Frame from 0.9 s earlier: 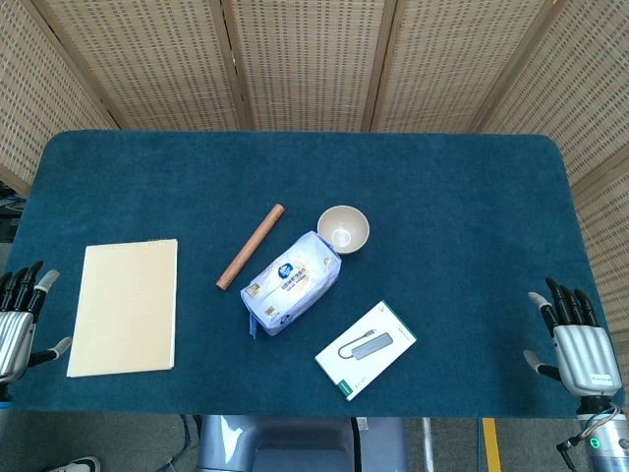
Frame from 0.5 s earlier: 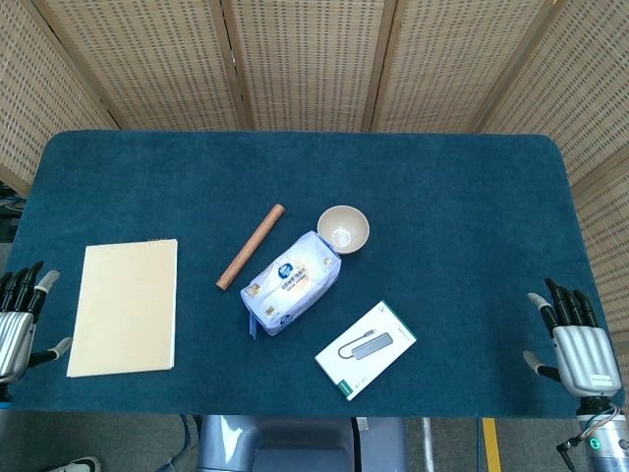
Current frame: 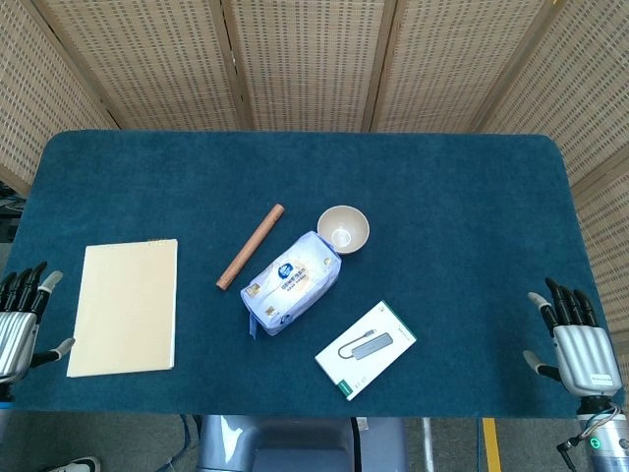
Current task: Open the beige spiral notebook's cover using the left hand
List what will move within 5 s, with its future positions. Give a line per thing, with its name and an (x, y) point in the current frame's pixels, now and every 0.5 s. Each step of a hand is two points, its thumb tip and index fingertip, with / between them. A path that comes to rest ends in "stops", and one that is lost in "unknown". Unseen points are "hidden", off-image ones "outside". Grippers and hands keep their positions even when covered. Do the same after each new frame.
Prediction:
left robot hand: (73, 340)/(60, 273) (78, 345)/(68, 279) (91, 360)/(92, 308) (104, 377)/(107, 338) (103, 384)/(105, 353) (105, 379)/(106, 351) (111, 376)/(113, 350) (109, 372)/(110, 348) (106, 360)/(105, 346) (100, 351)/(99, 345) (86, 332)/(85, 325)

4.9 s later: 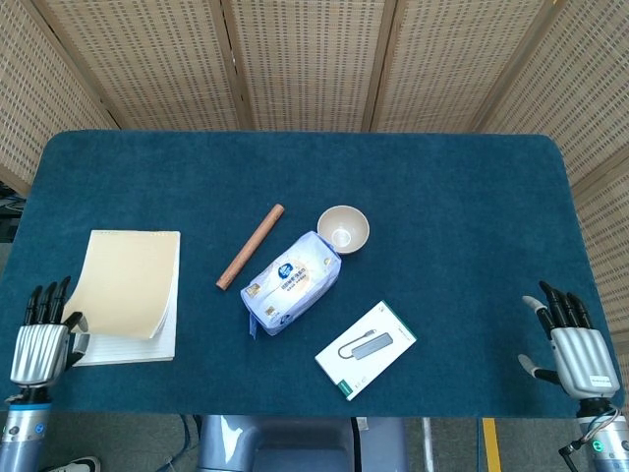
beige spiral notebook: (127, 298) (126, 299) (127, 305) (129, 320) (126, 334) (123, 338) (122, 328) (126, 314) (143, 301) (159, 294) (159, 294)
left robot hand: (86, 335)/(85, 328) (86, 320)/(85, 314) (87, 327)/(86, 321) (84, 359)/(83, 353) (73, 373)/(71, 366) (59, 345)/(57, 337) (58, 271)/(57, 264) (74, 221)/(72, 202) (77, 216)/(67, 168) (77, 250)/(57, 187) (77, 304)/(58, 242)

